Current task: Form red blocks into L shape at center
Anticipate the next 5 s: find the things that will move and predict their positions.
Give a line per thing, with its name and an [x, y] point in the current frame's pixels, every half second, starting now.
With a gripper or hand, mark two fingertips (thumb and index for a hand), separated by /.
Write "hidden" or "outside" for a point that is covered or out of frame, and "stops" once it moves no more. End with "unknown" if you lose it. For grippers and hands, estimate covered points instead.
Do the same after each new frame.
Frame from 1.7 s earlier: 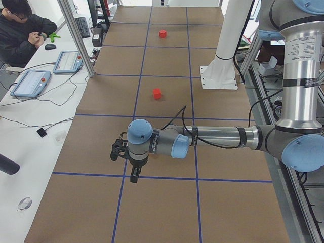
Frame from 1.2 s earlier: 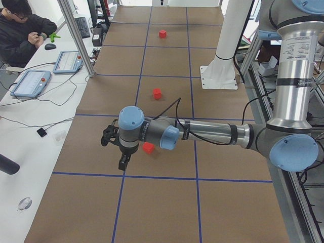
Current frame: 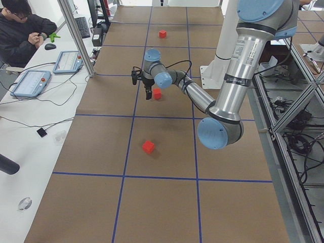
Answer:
red cube: [157, 94] [157, 94] [157, 94] [157, 94] [157, 92] [153, 85] [148, 79] [143, 72] stops
robot's left gripper: [147, 100]/[146, 89] [152, 93]/[150, 83] [155, 95]/[153, 86] [155, 97]/[154, 89] [155, 94]/[154, 89] [148, 81]/[148, 76] [140, 72]/[141, 68] [141, 74]/[141, 70] stops

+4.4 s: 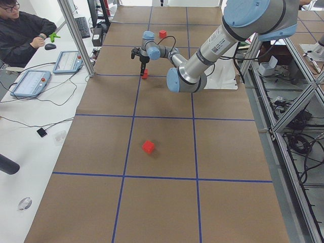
hand on the left: [42, 38]/[44, 42] [41, 38]/[44, 42] [40, 37]/[43, 42] [40, 37]/[43, 42] [34, 42]/[37, 47] [28, 48]/[31, 52] [26, 49]/[28, 53] [26, 49]/[28, 53] [23, 46]/[27, 50] stops
hand on the right: [41, 36]/[39, 40] [41, 36]/[39, 40] [40, 36]/[38, 40] [40, 36]/[38, 40] [33, 41]/[32, 48] [27, 47]/[26, 56] [25, 49]/[23, 59] stops
robot's left gripper: [142, 76]/[142, 72] [141, 76]/[142, 72] [141, 76]/[142, 69] [137, 74]/[138, 67] [130, 81]/[132, 72] [124, 91]/[127, 81] [123, 92]/[127, 82] stops
robot's right gripper: [162, 6]/[163, 2] [162, 6]/[163, 2] [162, 6]/[162, 2] [158, 8]/[157, 4] [156, 16]/[155, 12] [161, 25]/[158, 21] [165, 29]/[160, 25] [165, 32]/[160, 29] [165, 34]/[159, 30] stops

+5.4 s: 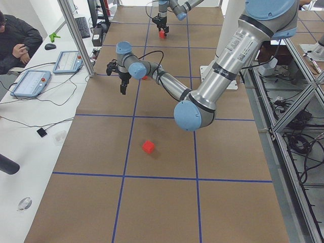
red cube: [163, 34] [163, 34] [162, 33] [160, 36] [157, 40] [155, 44] [159, 56] [162, 67] [159, 69] [156, 70] [154, 71]
robot's left gripper: [124, 94]/[127, 84] [124, 94]/[127, 84] [124, 94]/[127, 84] [124, 95]/[128, 85] [125, 99]/[129, 89] [126, 102]/[131, 92] [127, 103]/[131, 93] stops
robot's right gripper: [165, 36]/[160, 33] [166, 35]/[160, 32] [165, 35]/[161, 33] [160, 30]/[157, 28] [154, 34]/[152, 32] [157, 46]/[155, 43] [164, 58]/[162, 54] [162, 68]/[161, 64] [158, 71]/[158, 68] [155, 72]/[156, 68] [153, 74]/[153, 70]

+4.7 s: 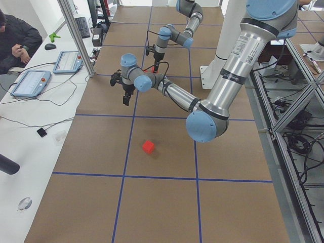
red cube: [154, 71] [153, 72] [151, 72] [150, 73] [150, 73] stops
robot's right gripper: [154, 73]/[155, 69] [152, 74]/[152, 70] [150, 75]/[151, 71] [150, 75]/[151, 71] [150, 75]/[150, 71] [149, 75]/[150, 71] [148, 75]/[149, 71] stops

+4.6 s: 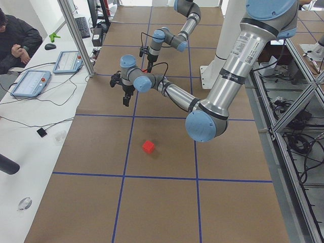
robot's left gripper: [127, 106]/[132, 96] [127, 106]/[132, 96] [127, 106]/[131, 96] [127, 117]/[133, 107] [134, 138]/[140, 125] [135, 143]/[141, 130] [137, 136]/[143, 124] [138, 136]/[145, 124] [136, 143]/[143, 131] [137, 147]/[143, 134] [139, 150]/[144, 136]
robot's right gripper: [148, 74]/[148, 69] [146, 74]/[147, 68] [143, 70]/[144, 63] [139, 63]/[139, 57] [139, 56]/[139, 50] [140, 55]/[140, 50] [141, 56]/[141, 50] [141, 57]/[142, 51] [142, 57]/[142, 51] stops

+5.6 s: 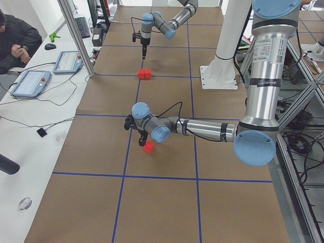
red cube: [148, 147] [148, 147] [148, 147] [148, 147] [148, 147] [148, 147] [149, 147] [149, 146] [149, 146] [148, 130] [147, 119]
robot's left gripper: [144, 144]/[149, 131] [144, 144]/[150, 132] [137, 140]/[144, 128] [135, 143]/[143, 132] [137, 146]/[145, 135] [140, 146]/[148, 136] [142, 150]/[149, 139] [142, 152]/[150, 142] [145, 149]/[150, 143] [146, 134]/[148, 128] [144, 122]/[143, 116]

